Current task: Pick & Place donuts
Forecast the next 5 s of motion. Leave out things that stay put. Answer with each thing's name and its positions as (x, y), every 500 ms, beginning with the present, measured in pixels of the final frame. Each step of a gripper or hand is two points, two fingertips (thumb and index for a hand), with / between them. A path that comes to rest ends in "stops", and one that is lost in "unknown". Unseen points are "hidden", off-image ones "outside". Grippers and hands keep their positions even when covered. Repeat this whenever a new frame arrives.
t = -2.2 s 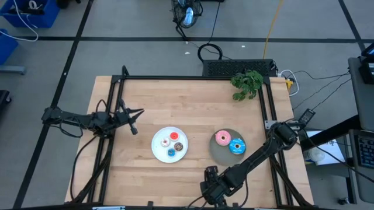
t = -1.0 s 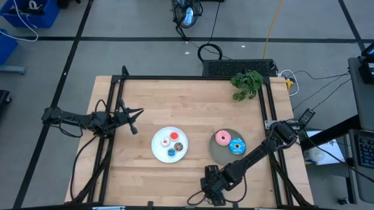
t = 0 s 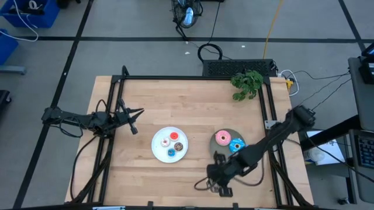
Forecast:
chocolate donut with white stripes: (219, 185) (221, 172) (223, 158) (224, 150) stops
robot's right gripper: (213, 183)/(212, 182) (220, 142)/(220, 141) (222, 148)/(222, 147) (220, 151)/(222, 146) (222, 150)/(225, 143) (222, 145)/(223, 138) (235, 119)/(235, 118) (246, 117)/(246, 117) (241, 122)/(241, 122) (238, 124)/(238, 124) (237, 125)/(237, 125)

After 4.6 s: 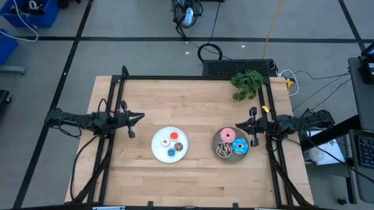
human hand: outside outside outside outside (316, 204)/(320, 199) (316, 200)/(317, 198) (316, 196)/(313, 196) (315, 194)/(310, 194) stops

